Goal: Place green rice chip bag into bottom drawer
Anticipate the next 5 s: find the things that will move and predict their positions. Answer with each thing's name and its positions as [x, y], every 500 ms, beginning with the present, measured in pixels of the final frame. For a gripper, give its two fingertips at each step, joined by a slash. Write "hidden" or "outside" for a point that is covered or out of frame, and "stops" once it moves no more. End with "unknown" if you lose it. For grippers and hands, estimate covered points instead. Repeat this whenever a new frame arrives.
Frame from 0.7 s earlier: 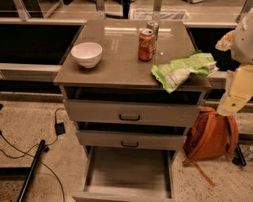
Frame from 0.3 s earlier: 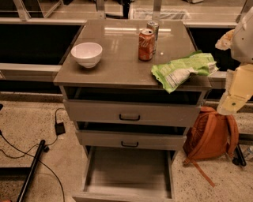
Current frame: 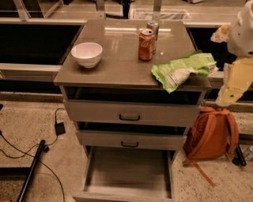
green rice chip bag: [183, 69] [183, 69] [182, 72] [179, 75] [179, 76] [177, 79] [173, 94] [169, 103] [167, 120] [165, 134] [162, 140]
robot gripper: [221, 104]/[212, 39] [208, 91]/[193, 40] [197, 87]/[182, 49] [186, 86]/[175, 61] [186, 83]/[176, 63] [184, 84]/[174, 64] [178, 98]/[168, 79] [175, 109]/[169, 91] [170, 125]/[167, 108] [167, 140]/[166, 124] [166, 146]/[164, 130]

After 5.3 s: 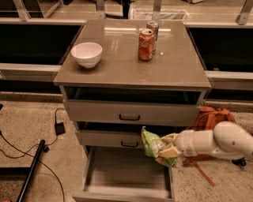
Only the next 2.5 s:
green rice chip bag: [158, 148] [149, 159] [144, 168] [141, 175] [140, 176] [138, 180]
robot gripper: [160, 154]/[161, 140] [150, 164]/[152, 152] [144, 171]/[146, 161] [139, 177]/[143, 168] [138, 177]/[142, 169] [135, 182]/[147, 165]

